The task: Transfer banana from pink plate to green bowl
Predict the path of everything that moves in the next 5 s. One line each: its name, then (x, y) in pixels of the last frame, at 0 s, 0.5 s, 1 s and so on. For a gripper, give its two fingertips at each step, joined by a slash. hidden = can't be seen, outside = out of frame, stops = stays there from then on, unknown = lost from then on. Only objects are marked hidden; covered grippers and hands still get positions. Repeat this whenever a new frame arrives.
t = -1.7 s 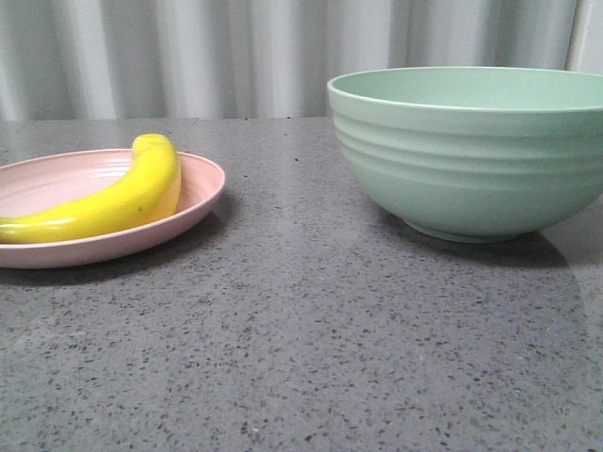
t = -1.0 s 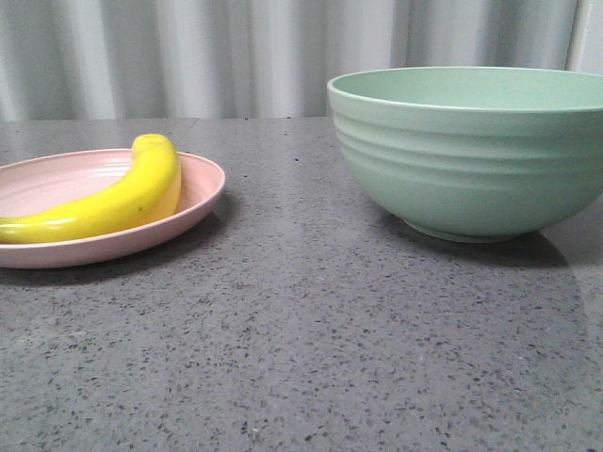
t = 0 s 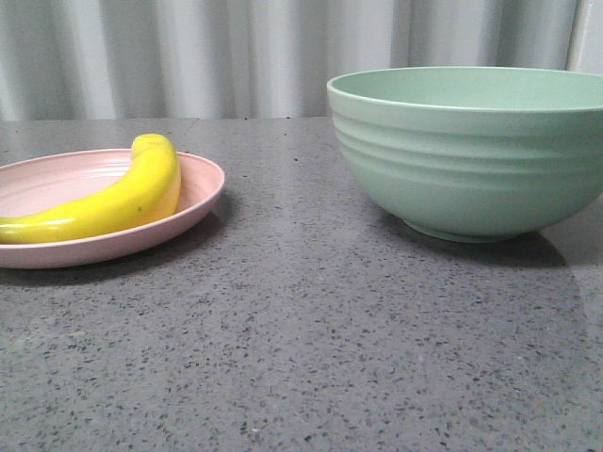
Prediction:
yellow banana: (109, 202) (109, 202) (109, 202) (109, 202) (109, 202) (109, 202) (109, 202) (109, 202) (109, 202) (116, 182) (140, 114)
black robot gripper: outside outside outside outside outside outside outside outside (170, 218)/(100, 202) (168, 202)/(120, 187) (205, 132)/(156, 119)

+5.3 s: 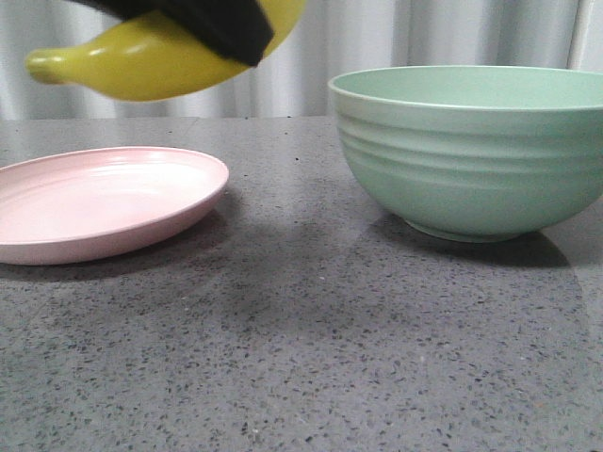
yellow banana: (175, 47) (199, 34) (214, 38) (265, 34) (362, 29) (447, 70) (532, 111) (527, 121) stops
black robot gripper: (257, 63)/(204, 53) (293, 46)/(238, 37) (311, 39)/(254, 29) (318, 33)/(259, 24) outside outside outside outside outside outside outside

